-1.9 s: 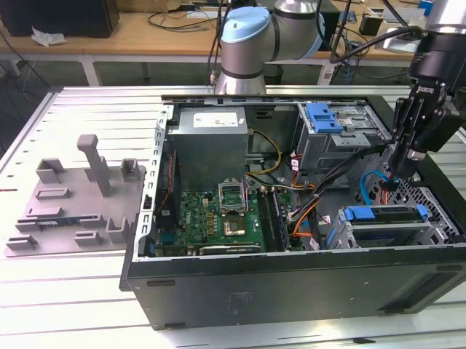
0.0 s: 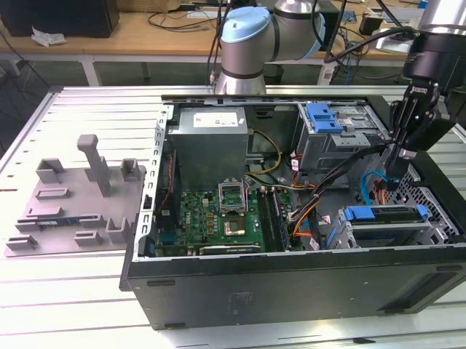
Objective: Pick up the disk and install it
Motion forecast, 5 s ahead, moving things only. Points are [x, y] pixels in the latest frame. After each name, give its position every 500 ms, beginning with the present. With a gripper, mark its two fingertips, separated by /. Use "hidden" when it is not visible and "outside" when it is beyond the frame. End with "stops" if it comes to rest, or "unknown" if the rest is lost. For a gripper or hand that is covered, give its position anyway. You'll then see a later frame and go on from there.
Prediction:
gripper: [393, 170]/[395, 172] [396, 167]/[398, 169] [400, 167]/[402, 168] [401, 170]/[403, 172] [402, 176]/[404, 178] [405, 186]/[407, 188] [406, 191]/[408, 193] [405, 190]/[407, 193] [405, 190]/[407, 193] [405, 192]/[407, 195] [404, 195]/[406, 198]

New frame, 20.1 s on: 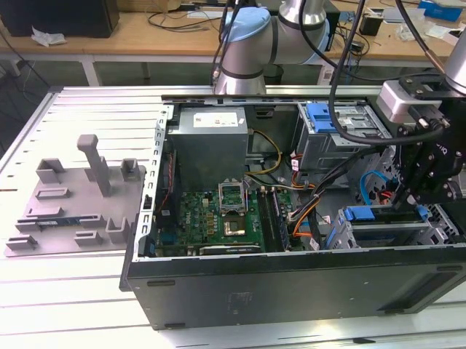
gripper: [400, 204]/[402, 208] [399, 202]/[403, 210] [400, 198]/[406, 210] [409, 183]/[416, 195] [409, 182]/[417, 194] [409, 182]/[417, 193] [410, 182]/[417, 193] [410, 181]/[417, 193] [407, 177]/[415, 188] [405, 176]/[412, 187] [402, 172]/[409, 183]

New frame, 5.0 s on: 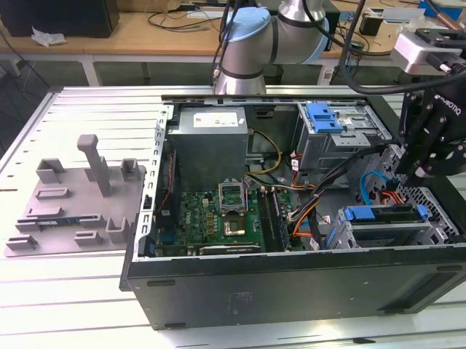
gripper: [402, 172]/[409, 183] [399, 172]/[406, 183] [398, 173]/[406, 184] [398, 173]/[406, 184] [401, 173]/[409, 184] [401, 174]/[409, 185] [391, 176]/[398, 187] [390, 183]/[393, 188] [390, 184]/[393, 188] [391, 185]/[393, 188] [394, 189]/[396, 193]

